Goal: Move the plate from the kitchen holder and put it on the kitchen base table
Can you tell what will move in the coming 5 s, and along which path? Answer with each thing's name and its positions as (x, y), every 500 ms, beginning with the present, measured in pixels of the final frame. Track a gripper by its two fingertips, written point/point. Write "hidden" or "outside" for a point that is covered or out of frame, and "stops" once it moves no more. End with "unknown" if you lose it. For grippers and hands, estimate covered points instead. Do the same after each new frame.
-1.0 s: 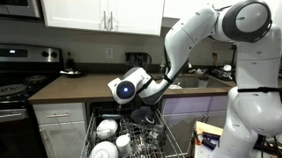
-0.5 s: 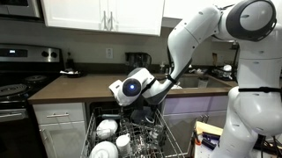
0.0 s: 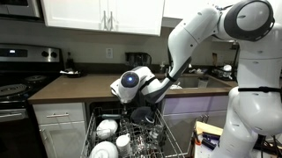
gripper: (124, 97)/(123, 110) (125, 97)/(125, 110) (127, 97)/(127, 110) (127, 97)/(127, 110) (123, 100)/(124, 114) (123, 104)/(124, 118) (123, 99)/(122, 112) (123, 100)/(122, 112) (123, 98)/(122, 110) (124, 98)/(122, 109) (124, 96)/(122, 107)

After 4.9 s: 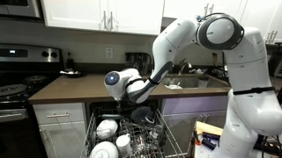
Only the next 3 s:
gripper: (124, 96)/(122, 108) (123, 93)/(121, 104) (124, 92)/(121, 104) (124, 96)/(121, 107) (121, 95)/(119, 107) (119, 88)/(117, 100) (123, 86)/(122, 98)

